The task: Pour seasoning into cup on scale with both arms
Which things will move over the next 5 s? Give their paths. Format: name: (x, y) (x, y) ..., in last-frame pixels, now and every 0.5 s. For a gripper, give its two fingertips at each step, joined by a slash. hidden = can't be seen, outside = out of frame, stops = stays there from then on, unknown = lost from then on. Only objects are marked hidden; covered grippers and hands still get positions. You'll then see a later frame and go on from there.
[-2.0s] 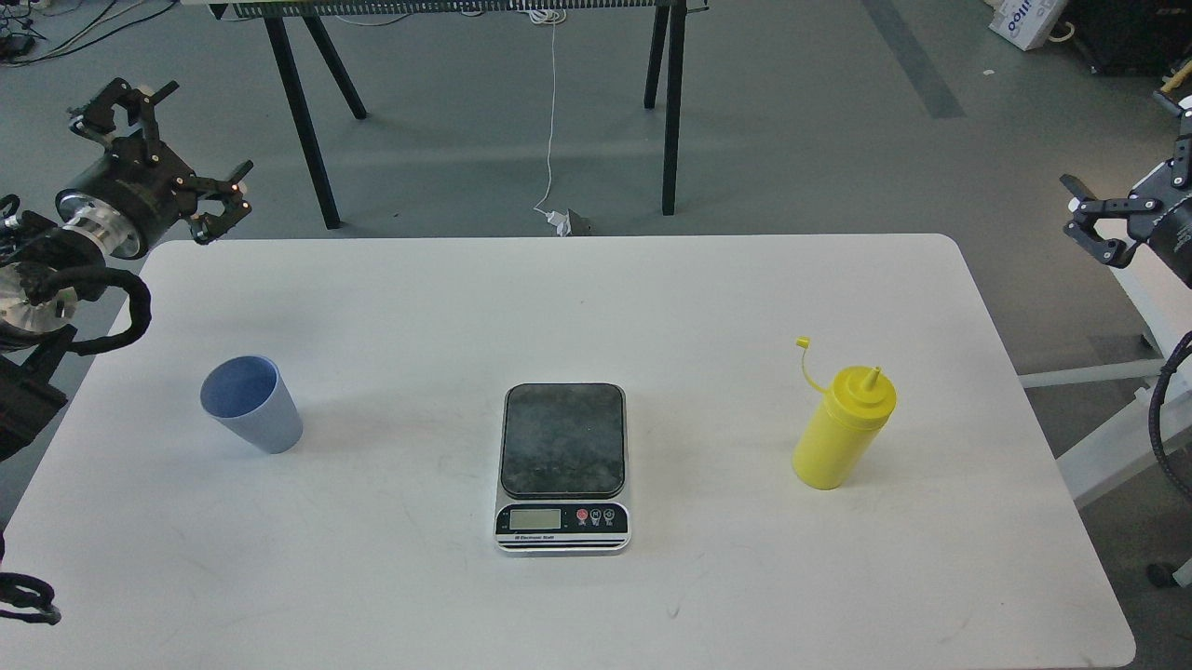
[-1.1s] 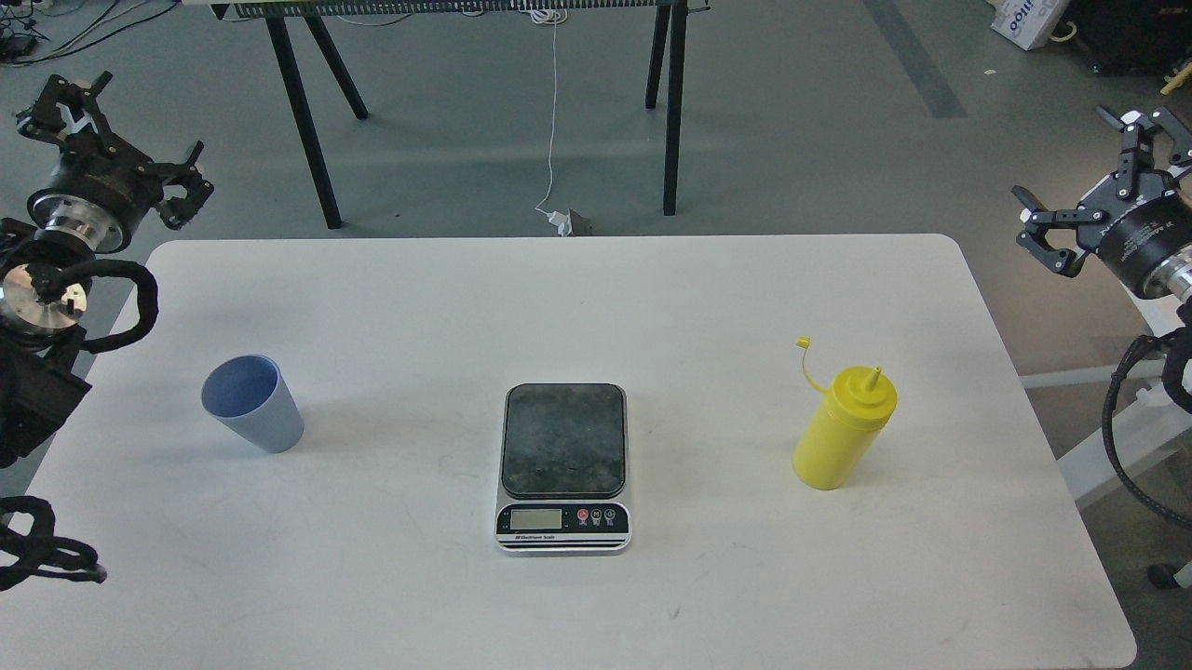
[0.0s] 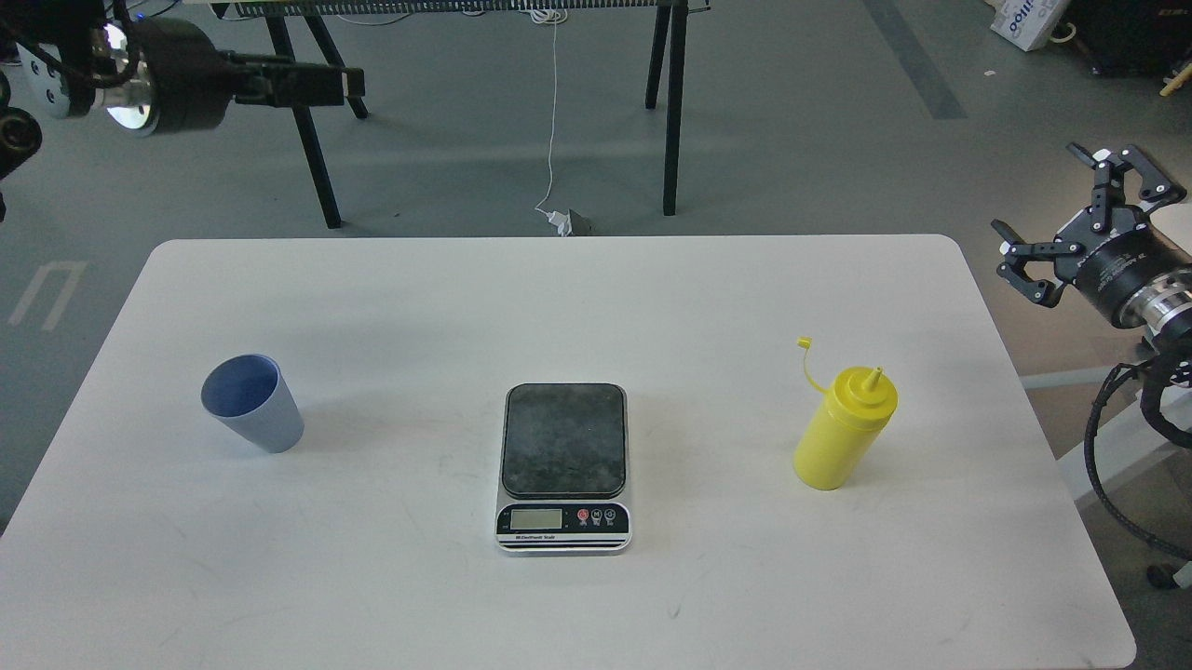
blue plastic cup: (251, 402) (251, 402) (251, 402) (251, 402) (251, 402) (251, 402) (251, 402) (250, 401) (246, 399) (239, 400) (275, 331)
robot's left gripper: (352, 72)/(284, 69) (332, 334)/(277, 296) (259, 371)/(203, 326) (259, 375)/(204, 328) (261, 372)/(205, 327) (236, 396)/(180, 351) (242, 392)/(190, 354) (233, 389)/(202, 365) (222, 390)/(205, 377) (213, 384)/(213, 384) (205, 363)/(205, 362)
robot's right gripper: (1075, 144)/(1002, 214) (1074, 162)/(1003, 231) (1064, 179)/(994, 246) (1062, 188)/(994, 254) (1063, 196)/(995, 261) (1063, 202)/(995, 267) (1072, 216)/(1005, 280) (1075, 217)/(1008, 281) (1083, 224)/(1015, 287) (1087, 230)/(1020, 292) (1084, 236)/(1018, 298)

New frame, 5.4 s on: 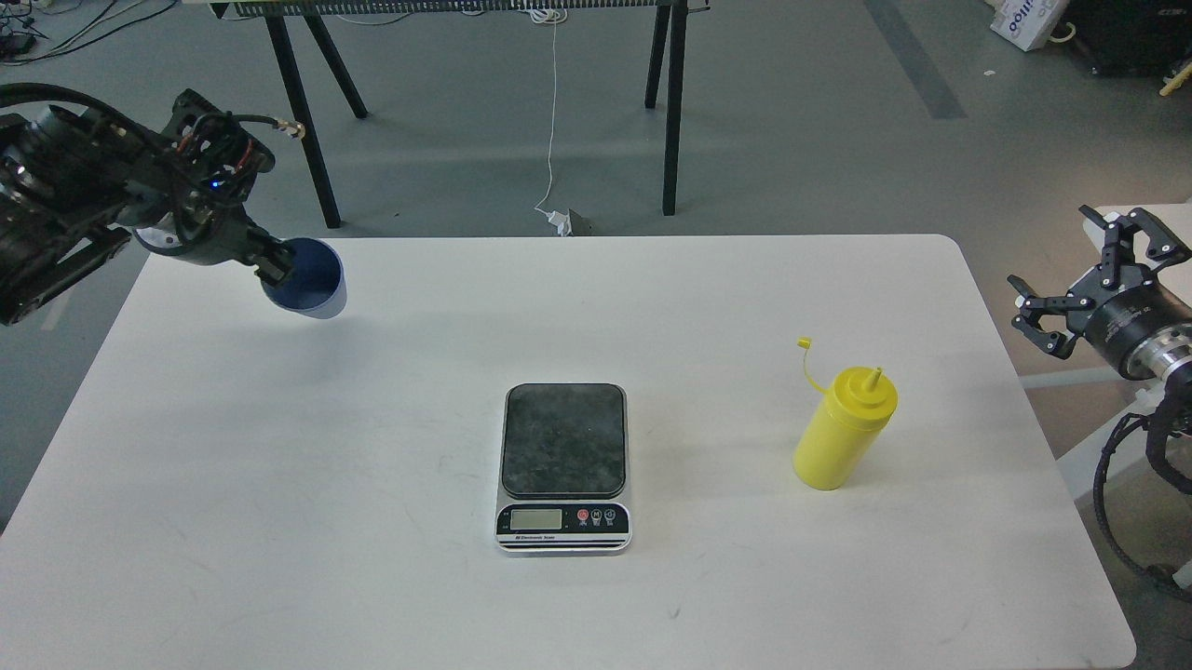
blue plastic cup: (304, 277) (532, 331) (584, 394) (570, 409) (558, 409) (565, 403) stops
robot's left gripper: (285, 264)/(284, 264) (543, 302)/(543, 302) (576, 381)/(576, 381) (560, 400)/(559, 397) (544, 399)/(539, 385) (537, 370)/(518, 331) (508, 222)/(462, 194) (487, 156)/(440, 161) (475, 220)/(430, 229) (478, 223)/(433, 232) (468, 234)/(424, 245)
robot's right gripper: (1087, 208)/(1019, 272) (1075, 150)/(1003, 216) (1050, 165)/(982, 230) (1052, 176)/(984, 239) (1051, 180)/(984, 243) (1050, 186)/(982, 248) (1039, 126)/(970, 194) outside/(1141, 85) (1152, 333)/(1065, 346) (1023, 443)/(947, 470) (956, 455)/(885, 490)

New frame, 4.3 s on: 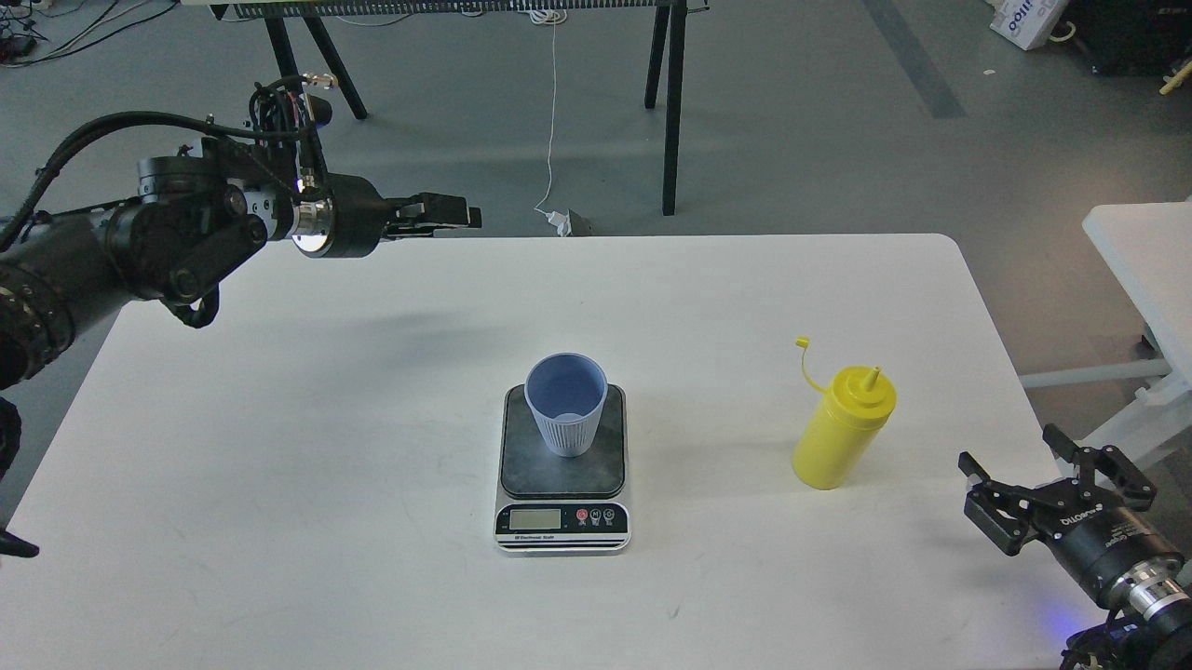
yellow squeeze bottle: (844, 426) (844, 426) (844, 426) (844, 426) (842, 422) (835, 401) (827, 380) (808, 263) (723, 185) (643, 153) (583, 192)
robot's left gripper: (476, 223)/(431, 232) (471, 220)/(427, 231) (466, 241)/(423, 252) (457, 247)/(414, 259) (445, 254)/(402, 266) (443, 265)/(400, 277) (432, 282)/(389, 295) (433, 277)/(392, 293) (431, 255)/(391, 273) (402, 238)/(363, 260) (369, 234)/(332, 261)
robot's right gripper: (1053, 424)/(974, 447) (967, 459)/(896, 492) (937, 448)/(867, 483) (903, 426)/(836, 463) (872, 420)/(807, 459) (859, 411)/(800, 449) (827, 406)/(822, 408) (813, 231)/(812, 232) (707, 113)/(707, 115) (632, 147)/(632, 148) (567, 185)/(568, 186)

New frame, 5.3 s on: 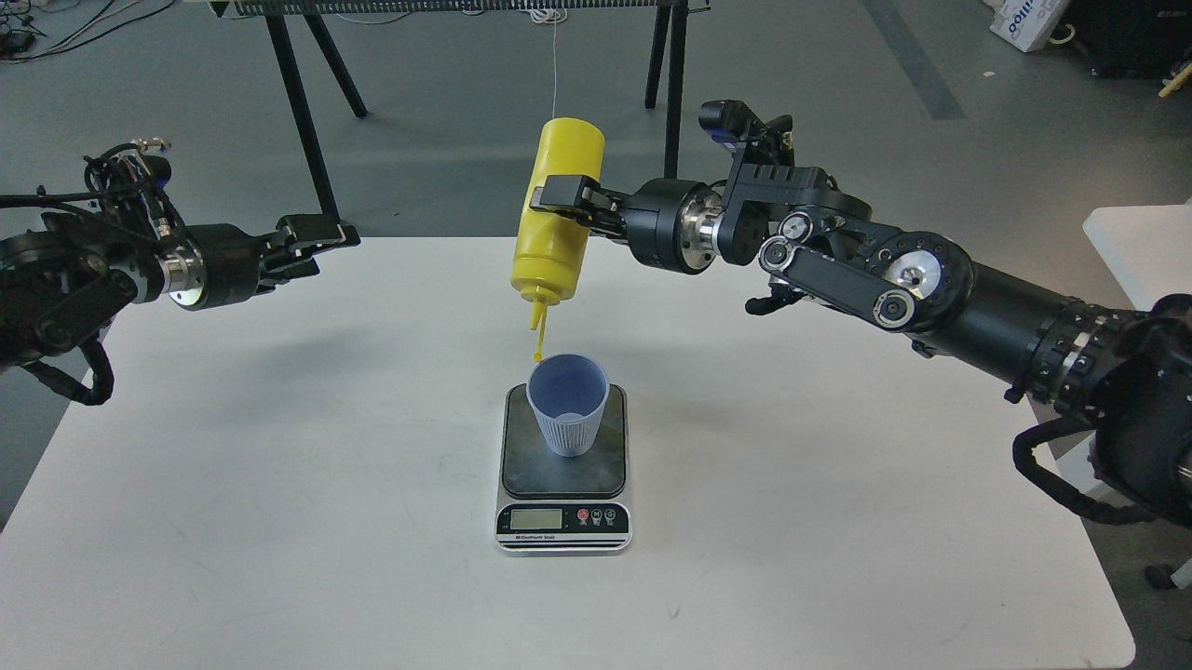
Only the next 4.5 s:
yellow squeeze bottle: (557, 212) (555, 212) (579, 111) (757, 69) (931, 279) (911, 339) (889, 385) (870, 404) stops
robot's left gripper: (354, 240)/(317, 268) (359, 242)/(322, 270) (364, 247)/(327, 275) (375, 229)/(342, 261) (363, 219)/(330, 252) (365, 217)/(333, 250) (365, 218)/(333, 251) (365, 220)/(333, 253) (365, 222)/(332, 255) (361, 207)/(330, 243)
robot's right gripper: (549, 203)/(551, 204) (545, 206)/(546, 207) (572, 105)/(573, 106) (764, 67)/(763, 69) (925, 309)/(922, 311) (918, 371)/(906, 379) (892, 374)/(868, 387) (894, 377)/(839, 412) (921, 424)/(862, 463) (1069, 405)/(996, 446)

